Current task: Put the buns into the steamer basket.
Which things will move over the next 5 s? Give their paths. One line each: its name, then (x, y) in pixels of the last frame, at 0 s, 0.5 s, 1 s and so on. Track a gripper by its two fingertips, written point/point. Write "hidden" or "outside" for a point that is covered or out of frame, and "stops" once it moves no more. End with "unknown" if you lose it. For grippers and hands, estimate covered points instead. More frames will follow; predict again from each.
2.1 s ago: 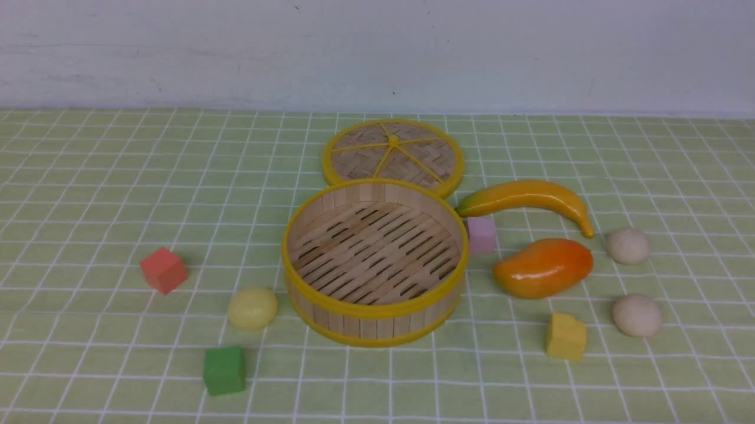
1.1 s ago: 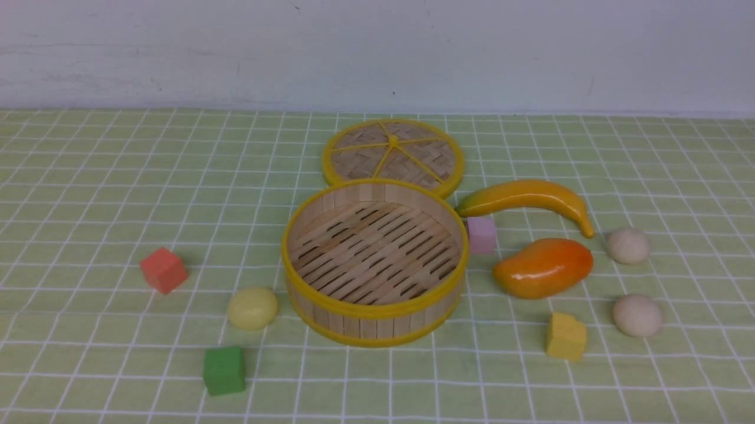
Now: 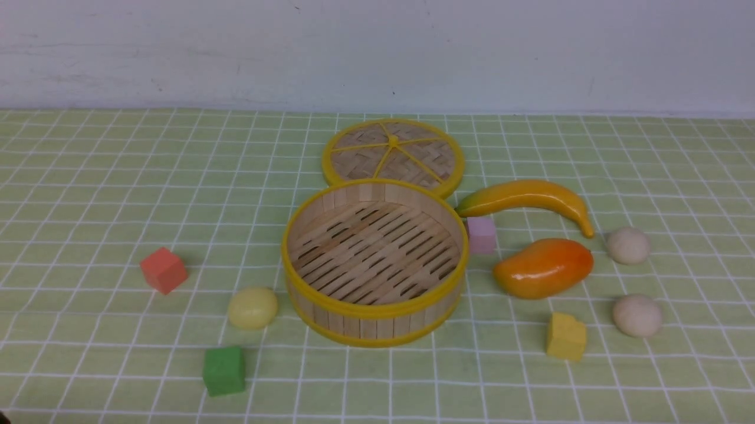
white bun: (637, 314) (637, 314) (637, 314) (637, 314) (637, 314) (637, 314) (637, 314) (618, 289) (594, 256) (570, 224) (439, 224)
robot's left gripper: outside outside outside outside (38, 290)/(66, 269) (71, 377)/(102, 358) (72, 376)/(103, 357) (72, 375)/(103, 357) (72, 374)/(103, 356) (71, 374)/(102, 355) (73, 368)/(104, 350)
robot's right gripper: outside outside outside outside outside (706, 278)/(734, 287) (647, 288)/(670, 297) (632, 289)/(659, 294) (640, 307)/(642, 307) (581, 214)/(583, 215) (389, 185)/(391, 186)

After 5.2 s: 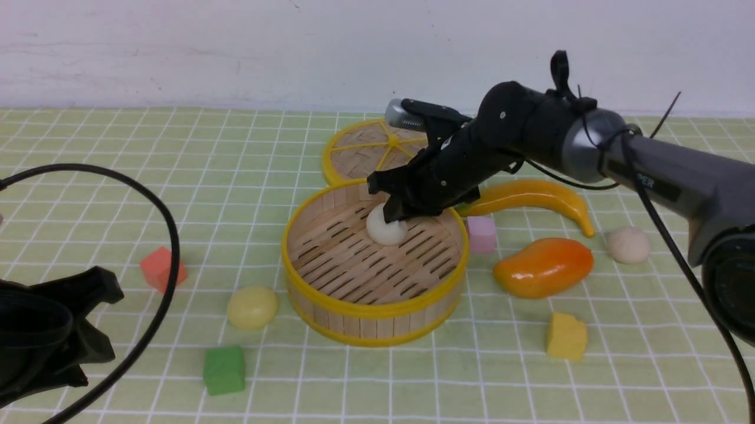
white bun: (629, 245) (629, 245) (629, 245) (629, 245) (629, 245) (629, 246) (629, 249) (630, 246) (497, 210) (409, 247) (409, 253)
robot's left gripper: (73, 368)/(104, 350) (75, 361)/(105, 342) (77, 351)/(107, 333) (71, 345)/(101, 328) (70, 344)/(100, 327) (70, 344)/(100, 327) (70, 344)/(100, 327) (70, 344)/(100, 327) (69, 346)/(99, 329) (69, 346)/(99, 329) (87, 304)/(114, 288)
robot's right gripper: (387, 214)/(390, 214) (377, 203)/(411, 203) (491, 112)/(534, 115) (597, 184)/(640, 189) (610, 233)/(644, 230) (620, 222)/(638, 221) (617, 240)/(635, 239) (630, 234)/(631, 233) (505, 195)/(506, 195) (415, 241)/(417, 241) (410, 222)/(439, 218)

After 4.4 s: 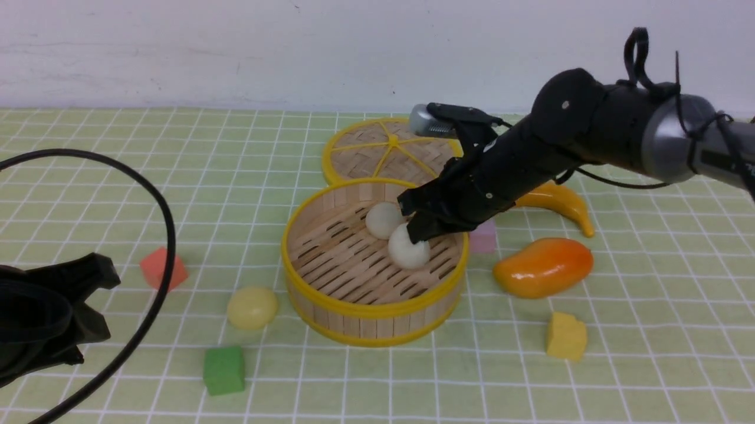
yellow bun: (252, 307) (252, 307) (252, 307) (252, 307) (252, 307) (252, 308) (250, 307) (255, 294) (296, 274) (317, 263) (316, 261)
robot's left gripper: (69, 346)/(99, 329) (78, 320)/(107, 303) (154, 260)/(180, 249) (224, 275)/(249, 268) (219, 276)/(243, 271) (236, 298)/(259, 293) (246, 301)/(246, 301) (245, 263)/(245, 263) (313, 238)/(314, 238) (300, 253)/(336, 243) (273, 219)/(295, 216)
robot's right gripper: (412, 232)/(414, 232) (412, 231)/(436, 228) (471, 176)/(508, 159) (521, 265)/(561, 245) (532, 293)/(572, 271) (534, 294)/(574, 271) (534, 294)/(574, 271) (535, 294)/(574, 272) (540, 287)/(573, 268) (555, 271)/(556, 271) (565, 289)/(566, 289)

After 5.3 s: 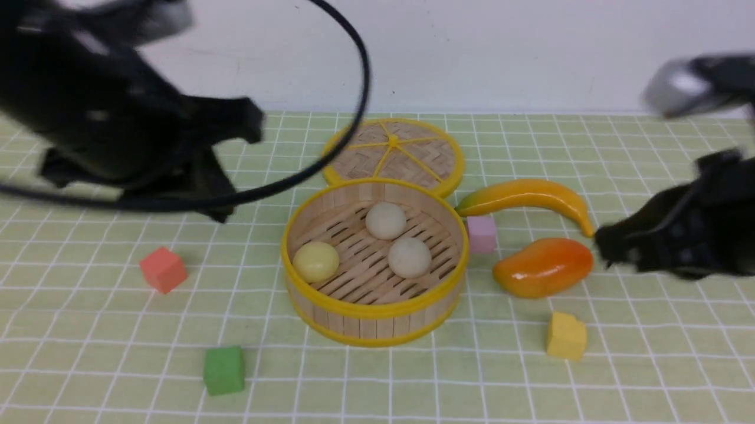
robot's left gripper: (221, 205)/(221, 205) outside outside outside outside outside stops
robot's right gripper: (602, 243)/(602, 243) outside outside outside outside outside outside outside outside outside outside

